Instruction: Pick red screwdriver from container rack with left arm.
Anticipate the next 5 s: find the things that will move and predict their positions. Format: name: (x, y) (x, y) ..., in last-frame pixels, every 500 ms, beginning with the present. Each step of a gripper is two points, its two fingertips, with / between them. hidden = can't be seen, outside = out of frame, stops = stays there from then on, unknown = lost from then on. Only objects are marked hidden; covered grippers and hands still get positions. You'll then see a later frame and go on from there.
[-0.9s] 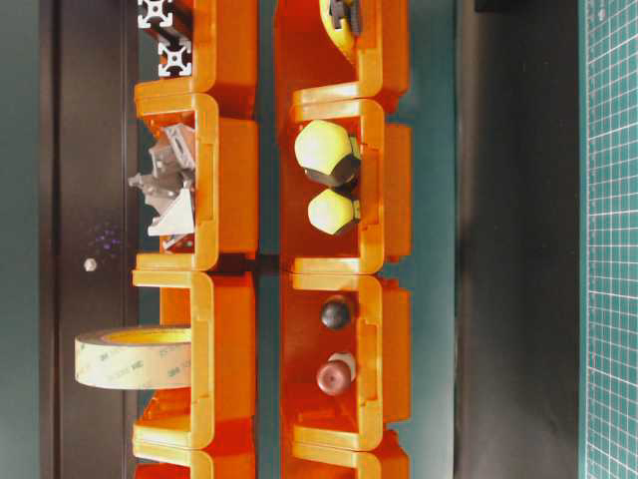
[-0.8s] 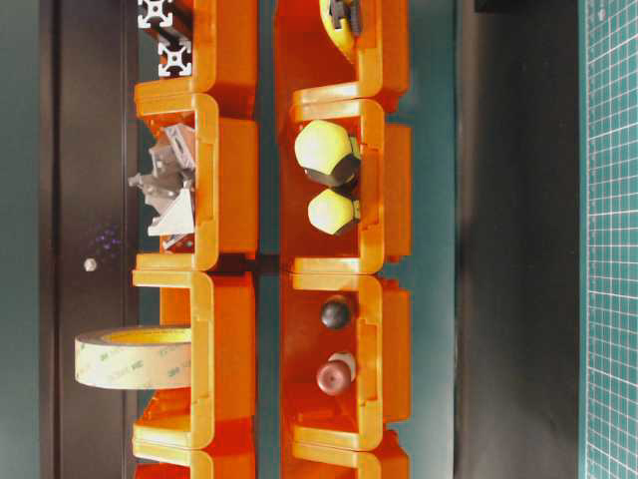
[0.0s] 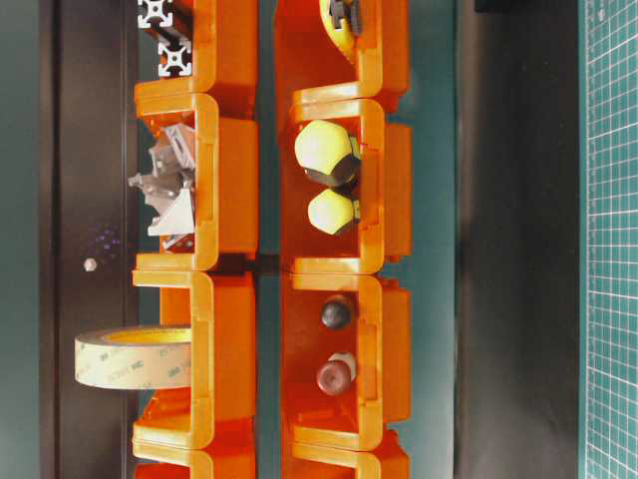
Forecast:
red and white screwdriver: (337, 373) (337, 373) (337, 373) (337, 373) (337, 373) (335, 375) (330, 379) (261, 358) (129, 400) (110, 378) (316, 261)
black two-finger gripper: outside (231, 408)/(237, 415) (258, 406)/(265, 414) (252, 396)/(306, 413) (281, 374)/(353, 396) (302, 362)/(374, 384) (311, 366)/(357, 380) (221, 348)/(256, 359) outside outside (252, 255)/(312, 295)

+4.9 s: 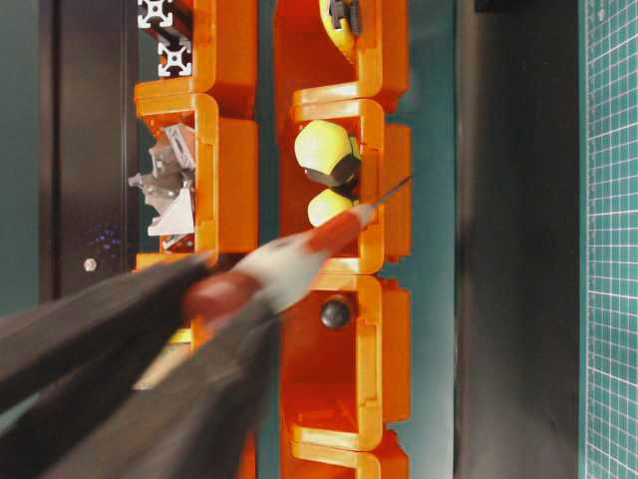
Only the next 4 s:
red and white screwdriver: (281, 265) (450, 245) (457, 248) hidden hidden hidden hidden hidden hidden
black two-finger gripper: (211, 260)/(271, 302) (411, 232)/(472, 268) (420, 233)/(478, 264) (413, 223)/(549, 281) (355, 292)/(437, 324) outside outside outside outside

